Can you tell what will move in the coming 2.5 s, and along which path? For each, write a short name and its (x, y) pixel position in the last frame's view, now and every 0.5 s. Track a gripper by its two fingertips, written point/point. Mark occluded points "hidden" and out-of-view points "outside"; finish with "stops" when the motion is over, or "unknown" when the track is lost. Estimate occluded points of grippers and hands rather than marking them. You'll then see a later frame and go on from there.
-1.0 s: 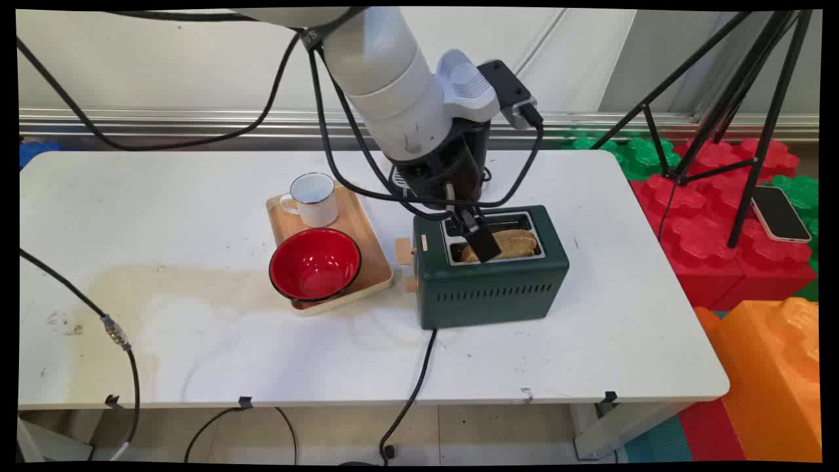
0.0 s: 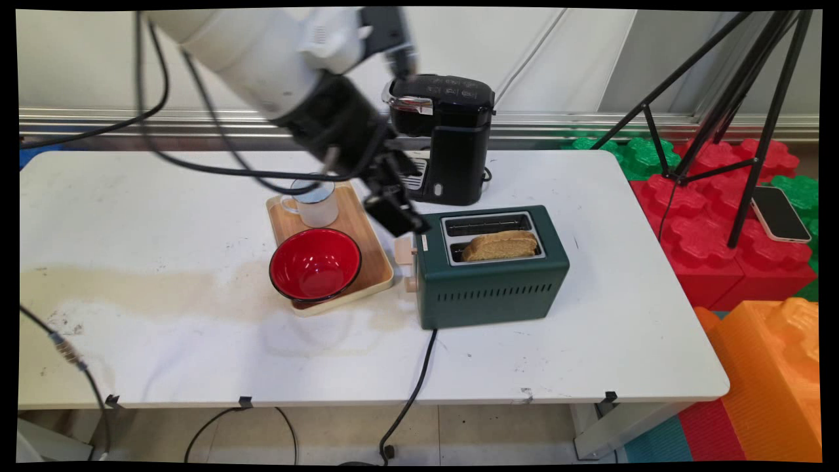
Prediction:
robot gripper: (422, 231)/(419, 177) (413, 233)/(411, 191) (404, 235)/(403, 205) (396, 238)/(395, 219) (402, 245)/(402, 232) (407, 252)/(409, 245)

